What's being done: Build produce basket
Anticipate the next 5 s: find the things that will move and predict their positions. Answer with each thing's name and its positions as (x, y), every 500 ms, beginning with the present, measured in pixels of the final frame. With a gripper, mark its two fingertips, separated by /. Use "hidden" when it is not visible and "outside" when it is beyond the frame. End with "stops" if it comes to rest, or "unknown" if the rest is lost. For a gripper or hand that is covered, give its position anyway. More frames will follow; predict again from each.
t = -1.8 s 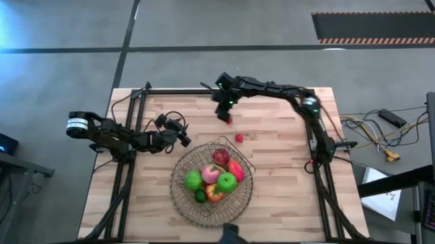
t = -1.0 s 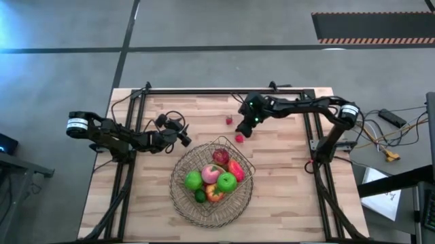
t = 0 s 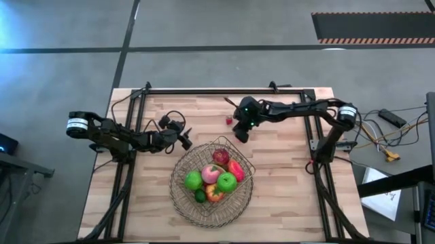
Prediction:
bright red strawberry: hidden (230, 134) (215, 175) (209, 177) (203, 178) (199, 179) (200, 177) (201, 175) stops
wire basket: (212, 183) (212, 183) (212, 183) (212, 180) (211, 177) (211, 174) stops
robot's right gripper: (233, 128)/(233, 128) (227, 131)/(227, 131) (213, 172)/(213, 172) (199, 194)/(199, 194) (197, 189)/(197, 189) (199, 179)/(199, 176) (215, 164)/(215, 161) (240, 121)/(242, 118) (231, 114)/(233, 111) (226, 115)/(229, 113) (228, 115)/(228, 114)

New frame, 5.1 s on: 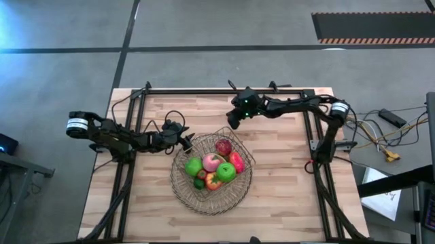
robot's right gripper: (227, 113)/(227, 113) (223, 121)/(223, 121) (208, 176)/(208, 176) (192, 168)/(192, 168) (186, 172)/(186, 172) (190, 173)/(189, 169) (214, 167)/(214, 161) (249, 146)/(249, 144) (261, 149)/(262, 148) (272, 156)/(272, 155) (277, 156)/(277, 155)

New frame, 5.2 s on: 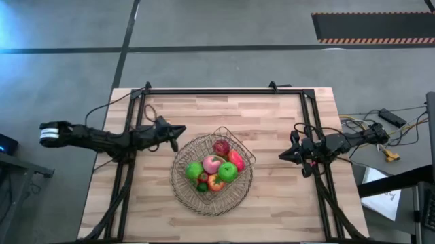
robot's left gripper: (186, 126)/(187, 127) (177, 125)/(177, 125) (171, 127)/(171, 127) (172, 134)/(172, 134) (172, 134)/(172, 134) (173, 135)/(173, 135) (174, 136)/(174, 136) stops
robot's right gripper: (278, 158)/(277, 157) (278, 160)/(278, 159) (276, 153)/(276, 153) (275, 152)/(274, 151) (273, 146)/(273, 145) stops

